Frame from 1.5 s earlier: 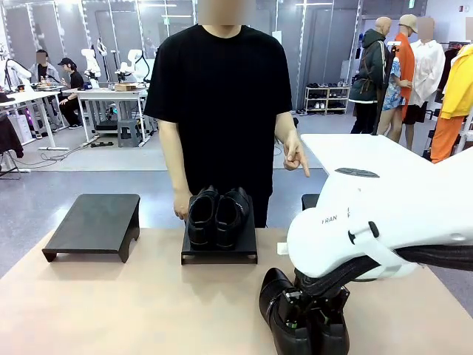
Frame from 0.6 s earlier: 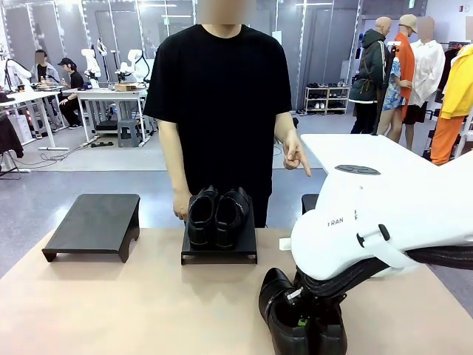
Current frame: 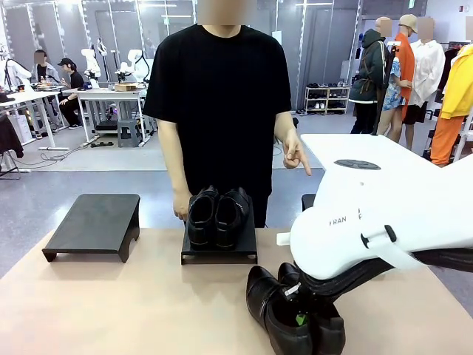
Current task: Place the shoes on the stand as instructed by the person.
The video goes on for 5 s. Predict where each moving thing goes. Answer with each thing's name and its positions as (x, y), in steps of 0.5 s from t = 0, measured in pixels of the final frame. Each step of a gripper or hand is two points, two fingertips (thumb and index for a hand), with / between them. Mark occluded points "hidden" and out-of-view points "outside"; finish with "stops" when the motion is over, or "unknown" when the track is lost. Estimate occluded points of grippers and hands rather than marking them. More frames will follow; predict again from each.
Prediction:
pair of black leather shoes: (298, 313) (321, 292) (344, 270) (367, 249) (372, 234) (369, 210) (363, 194) (358, 188) (357, 191) (358, 200) (355, 203)
hand on the right: (289, 159)/(310, 175) (288, 158)/(309, 174) (286, 158)/(308, 172) (285, 157)/(307, 171) (285, 156)/(307, 170) (283, 155)/(307, 168) stops
robot's right gripper: (304, 325)/(301, 325) (315, 296)/(312, 297) (343, 275)/(340, 275) (376, 257)/(373, 257) (383, 245)/(380, 246) (377, 217)/(374, 217) (371, 199)/(368, 199) (365, 194)/(363, 194) (365, 197)/(362, 197) (366, 203)/(363, 203) (362, 210)/(359, 210)

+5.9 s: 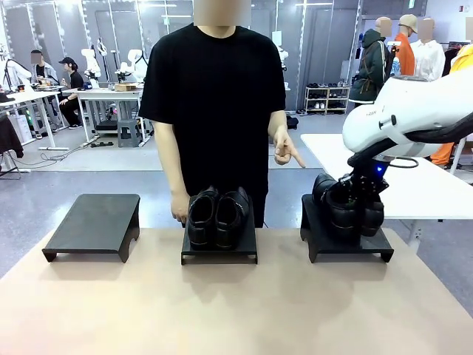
hand on the right: (281, 155)/(305, 167) (281, 156)/(305, 168) (281, 156)/(305, 169) (281, 158)/(302, 170) (278, 170)/(290, 177) (270, 202)/(277, 204) (272, 207)/(278, 208) stops
robot's right gripper: (353, 208)/(351, 208) (350, 213)/(347, 213) (346, 215)/(344, 215) (351, 217)/(340, 217) (359, 214)/(336, 214) (363, 213)/(336, 213) (366, 211)/(336, 211) (367, 213)/(337, 213) (367, 212)/(336, 211) stops

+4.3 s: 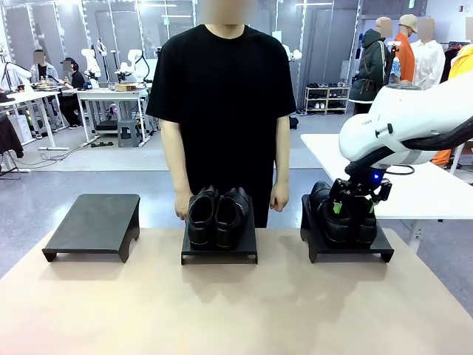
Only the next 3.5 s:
hand on the right: (271, 208)/(277, 210) (270, 208)/(276, 210) (268, 208)/(275, 210) (267, 208)/(273, 210) (267, 208)/(272, 210) (265, 207)/(270, 210) stops
robot's right gripper: (367, 212)/(337, 211) (367, 212)/(337, 211) (374, 192)/(342, 190) (401, 193)/(368, 182) (472, 236)/(449, 212) outside outside outside

